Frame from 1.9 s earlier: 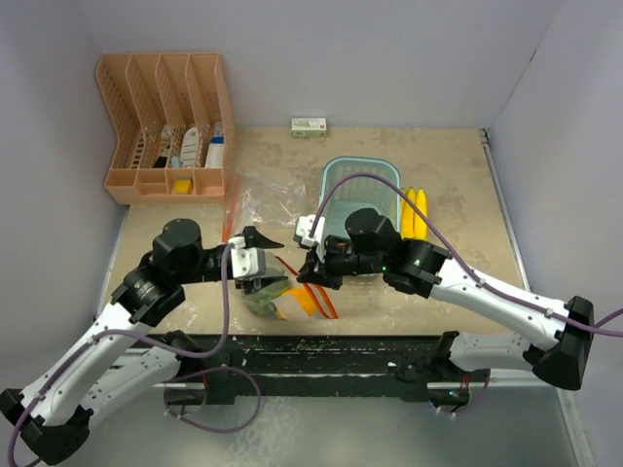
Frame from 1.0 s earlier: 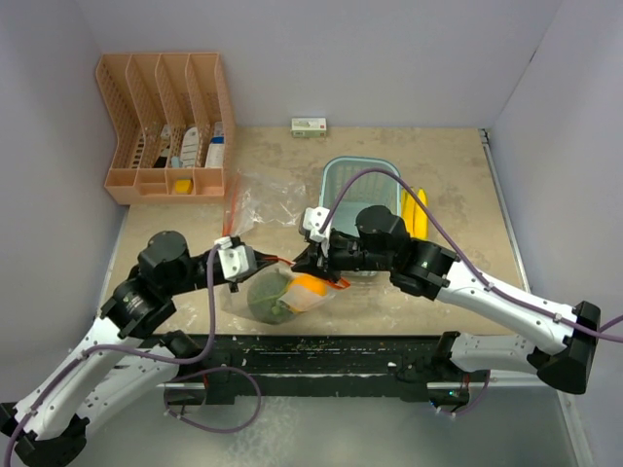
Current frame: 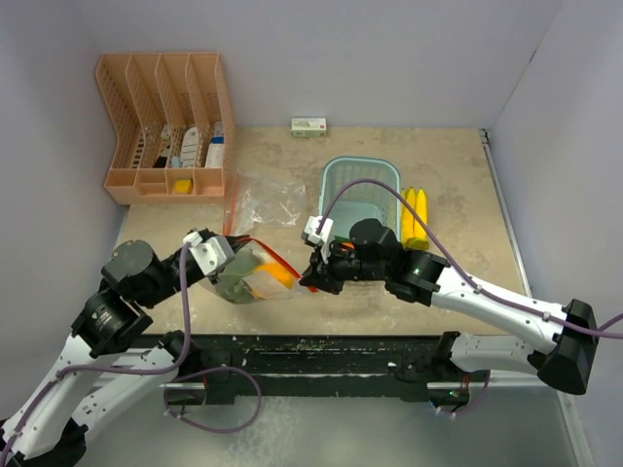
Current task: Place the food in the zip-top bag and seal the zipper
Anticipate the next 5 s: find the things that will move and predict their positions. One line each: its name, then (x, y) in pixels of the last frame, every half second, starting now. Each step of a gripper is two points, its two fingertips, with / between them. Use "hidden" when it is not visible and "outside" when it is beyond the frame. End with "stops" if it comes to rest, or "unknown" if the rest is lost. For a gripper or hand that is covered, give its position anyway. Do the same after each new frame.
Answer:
zip-top bag with green and orange produce: (255, 273) (247, 270) (245, 261) (207, 239) (190, 230) stops
robot's left gripper: (250, 235)/(250, 235) (237, 230)/(237, 230) (229, 222)/(229, 222) (179, 185)/(179, 185) (148, 196)/(170, 195) (126, 198)/(173, 195) (133, 206)/(181, 208) (135, 212)/(181, 214) (155, 214)/(197, 219) (212, 227)/(230, 223) (234, 215)/(240, 207)
robot's right gripper: (300, 280)/(301, 279) (301, 282)/(302, 281) (307, 279)/(325, 254) (302, 234)/(328, 213) (275, 210)/(301, 193) (246, 214)/(268, 197) (252, 231)/(261, 224) (274, 223)/(274, 223) (293, 198)/(293, 198) (308, 204)/(308, 204) (308, 214)/(308, 214)

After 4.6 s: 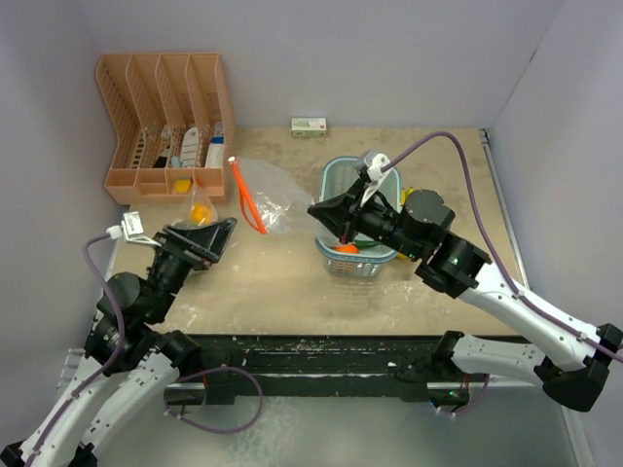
clear zip-top bag with orange zipper: (275, 199) (275, 204) (274, 206) (274, 208) (274, 206) (263, 207) (242, 213) (235, 215) (236, 212) (251, 212) (256, 216)
robot's left gripper: (220, 223)/(234, 218) (238, 216)/(243, 207) (224, 222)/(225, 216) (239, 220)/(242, 211) (258, 205)/(259, 203) (204, 191)/(204, 191) (244, 219)/(244, 219) (242, 215)/(242, 215) (245, 214)/(245, 214) (207, 207)/(207, 207) (230, 203)/(230, 203)
robot's right gripper: (309, 207)/(309, 207) (309, 214)/(309, 214) (310, 213)/(310, 213) (311, 213)/(311, 213) (309, 221)/(309, 221) (312, 221)/(327, 207) (282, 208)/(301, 193) (271, 205)/(291, 195) (272, 210)/(272, 210) (304, 208)/(304, 208) (301, 216)/(310, 212)

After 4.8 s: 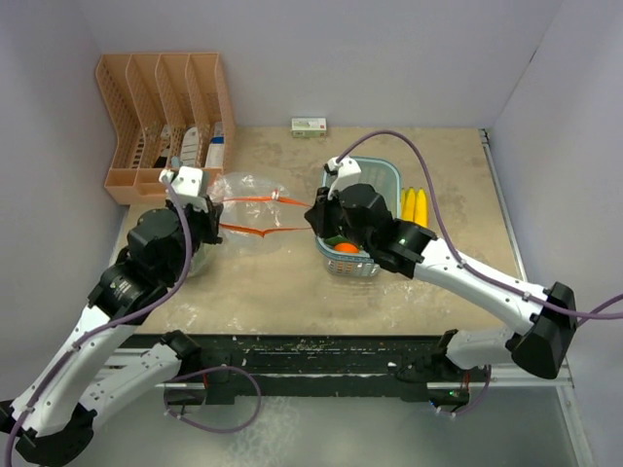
clear zip-top bag with orange zipper: (255, 212) (259, 225) (269, 241) (268, 240) (265, 239) (261, 238) (258, 236) (258, 239) stops
robot's left gripper: (220, 203)/(220, 203) (242, 217)/(242, 217) (251, 231)/(251, 231) (256, 226)/(256, 226) (254, 225)/(254, 225) (220, 210)/(220, 210) (227, 214)/(227, 214) (239, 226)/(239, 226) stops
robot's right gripper: (307, 213)/(310, 212) (303, 226)/(325, 214) (342, 211)/(368, 209) (293, 223)/(314, 217) (277, 222)/(289, 219) (302, 226)/(302, 226) (292, 229)/(305, 225) (288, 231)/(305, 224) (340, 214)/(368, 214) (412, 227)/(439, 238) (425, 235)/(449, 254)

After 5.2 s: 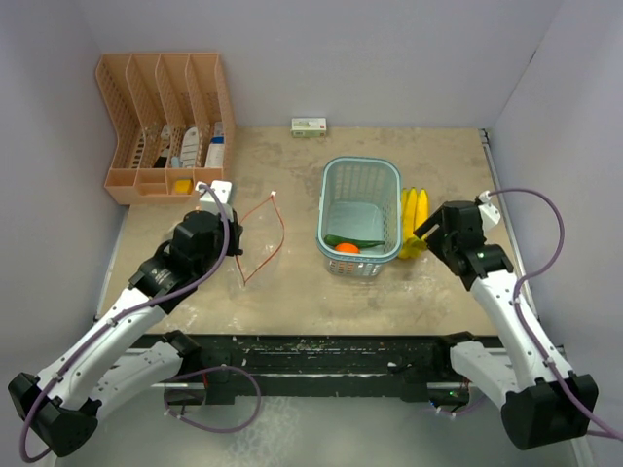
bunch of yellow bananas: (413, 223) (413, 223) (413, 222) (435, 197) (456, 172) (406, 164) (356, 159) (325, 178) (304, 195) (293, 210) (284, 223)
robot's right gripper: (420, 229)/(442, 249) (406, 242)/(420, 263) (407, 237)/(417, 254) (423, 246)/(425, 250) (468, 208)/(473, 213) (426, 198)/(433, 200) (389, 174)/(397, 174) (353, 197)/(361, 195) (334, 214)/(343, 212) (322, 229)/(329, 226) (316, 236)/(323, 233)

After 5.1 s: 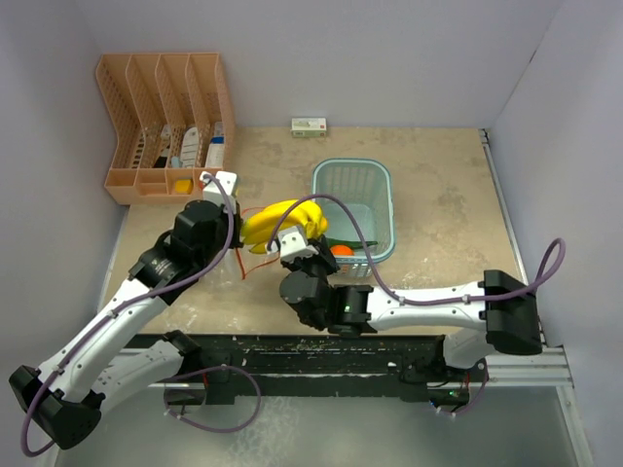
zip-top bag with green and orange produce: hidden hidden (179, 221) (185, 229) (191, 236) (193, 237) (196, 239) (202, 242) (207, 245) (207, 245) (220, 243)
clear zip-top bag with orange zipper: (247, 242) (240, 246) (233, 250) (229, 229) (224, 205) (223, 225) (223, 241) (219, 225) (215, 209) (243, 219) (240, 251)
bunch of yellow bananas: (283, 225) (271, 232) (260, 240) (267, 223) (274, 203) (256, 224) (242, 244) (247, 232) (254, 220) (280, 237) (253, 264)
robot's left gripper: (241, 219)/(241, 219) (248, 219)/(248, 219) (261, 217)/(261, 217) (262, 215)/(262, 215) (262, 218)/(262, 218) (269, 201)/(269, 201) (262, 190)/(262, 190) (278, 211)/(278, 211) (277, 230)/(277, 230) (288, 240)/(288, 240) (301, 232)/(301, 232)
robot's right gripper: (312, 237)/(319, 235) (304, 244)/(310, 241) (284, 250)/(290, 246) (281, 237)/(287, 234) (302, 219)/(310, 217) (287, 228)/(295, 226) (265, 267)/(272, 263) (257, 263)/(263, 259) (279, 235)/(286, 231) (303, 249)/(310, 245) (275, 273)/(280, 269)

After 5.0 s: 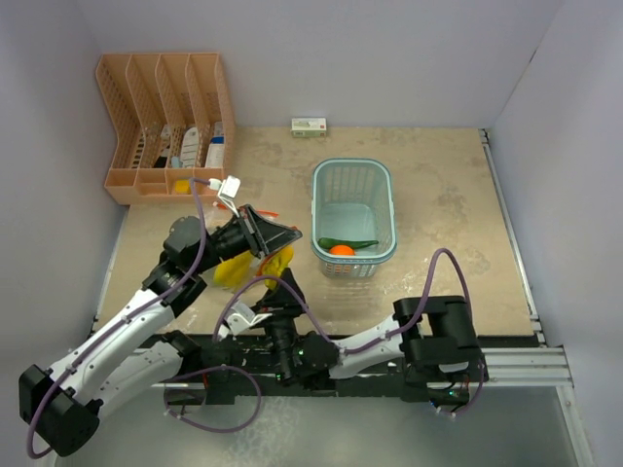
clear zip-top bag with orange zipper: (239, 251) (272, 247) (251, 251) (237, 207) (274, 245) (258, 250) (260, 252) (256, 253) (253, 256) (252, 260) (254, 265)
bunch of yellow bananas: (253, 264) (298, 269) (288, 264) (295, 270) (341, 319) stops
robot's left gripper: (300, 232)/(300, 232) (303, 226)/(303, 226) (294, 212)/(294, 212) (286, 211)/(286, 211) (284, 216)/(284, 216) (279, 227)/(279, 227) (277, 229)/(277, 229) (273, 229)/(273, 229) (270, 231)/(270, 231) (274, 244)/(274, 244) (281, 244)/(281, 244)
robot's right gripper: (275, 273)/(280, 269) (260, 275)/(281, 260) (300, 269)/(334, 251) (371, 249)/(410, 241) (340, 264)/(386, 249) (342, 258)/(389, 245) (318, 229)/(376, 215) (309, 138)/(359, 116) (305, 255)/(335, 241) (329, 293)/(354, 278) (342, 317)/(368, 304)

